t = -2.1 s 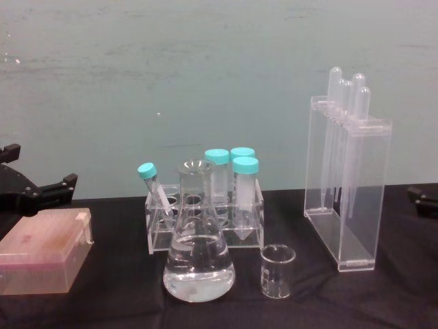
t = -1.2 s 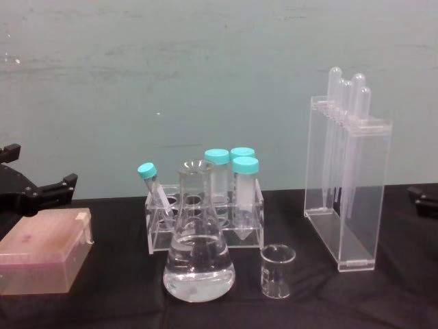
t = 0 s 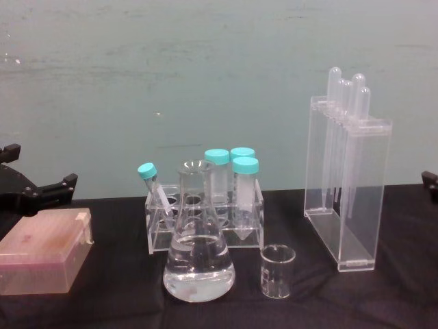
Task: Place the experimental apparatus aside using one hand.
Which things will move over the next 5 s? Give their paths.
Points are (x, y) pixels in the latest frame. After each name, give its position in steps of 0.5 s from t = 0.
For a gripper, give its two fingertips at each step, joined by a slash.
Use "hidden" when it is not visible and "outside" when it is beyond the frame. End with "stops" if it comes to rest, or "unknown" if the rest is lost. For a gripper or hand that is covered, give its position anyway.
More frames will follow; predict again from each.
robot's right gripper: (429, 179)/outside (424, 164)/outside (381, 134)/(437, 99) (361, 119)/(419, 90) (344, 116)/(405, 94) (343, 114)/(407, 93) (351, 108)/(414, 91) (344, 114)/(407, 98) (341, 124)/(403, 109) (338, 129)/(399, 114) (337, 129)/(397, 115)

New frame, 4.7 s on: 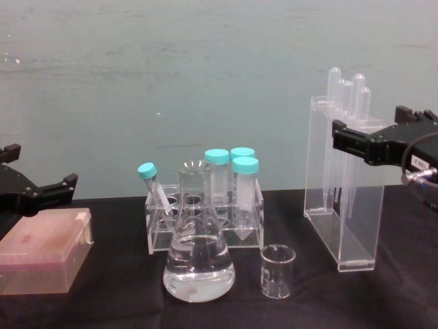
robot's right gripper: (337, 129)/(398, 114) (335, 127)/(396, 115) (334, 125)/(395, 114) (332, 126)/(392, 115) (329, 126)/(389, 115) (327, 127)/(386, 117) (324, 129)/(383, 118) (324, 128)/(382, 118) stops

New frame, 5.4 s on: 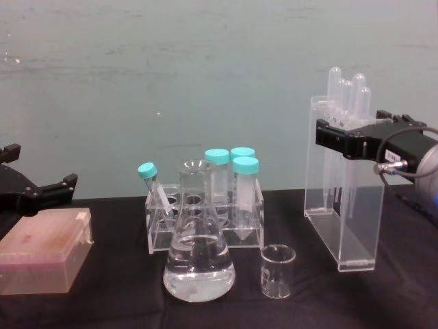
clear acrylic rack with pipettes: (347, 174) (347, 174) (347, 174) (338, 175) (337, 175) (337, 175) (340, 172) (345, 168) (351, 163) (360, 159) (369, 155)
robot's right gripper: (321, 127)/(379, 118) (321, 128)/(379, 118) (321, 127)/(379, 118) (331, 125)/(368, 119) (332, 125)/(367, 119) (332, 125)/(367, 119) (335, 120)/(370, 114) (339, 118)/(375, 112) (347, 115)/(382, 109) (356, 109)/(392, 103) (366, 107)/(401, 101)

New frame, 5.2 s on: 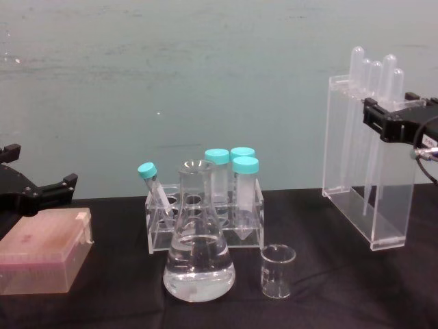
clear acrylic rack with pipettes: (372, 153) (384, 153) (395, 153) (406, 152) (415, 151) (424, 150) (430, 151) (434, 154) (435, 156) (435, 157) (436, 162)
robot's right gripper: (371, 105)/(406, 100) (383, 104)/(418, 99) (395, 106)/(430, 101) (406, 105)/outside (419, 103)/outside (430, 103)/outside outside outside outside outside outside

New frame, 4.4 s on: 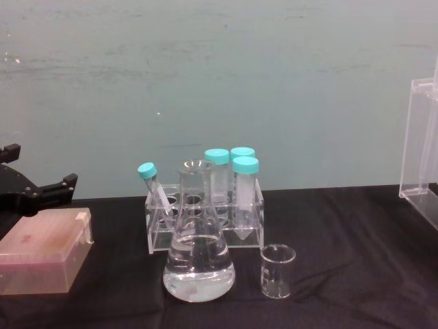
clear acrylic rack with pipettes: (435, 156) (436, 162) (437, 164) stops

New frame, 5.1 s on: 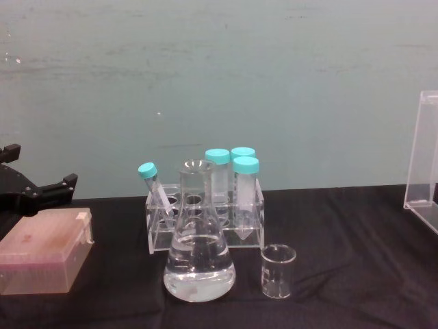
robot's right gripper: outside outside outside outside outside (420, 97)/outside (391, 117)/outside (371, 141)/(411, 120) (346, 166)/(380, 142) (323, 193)/(351, 165) (302, 210)/(327, 177)

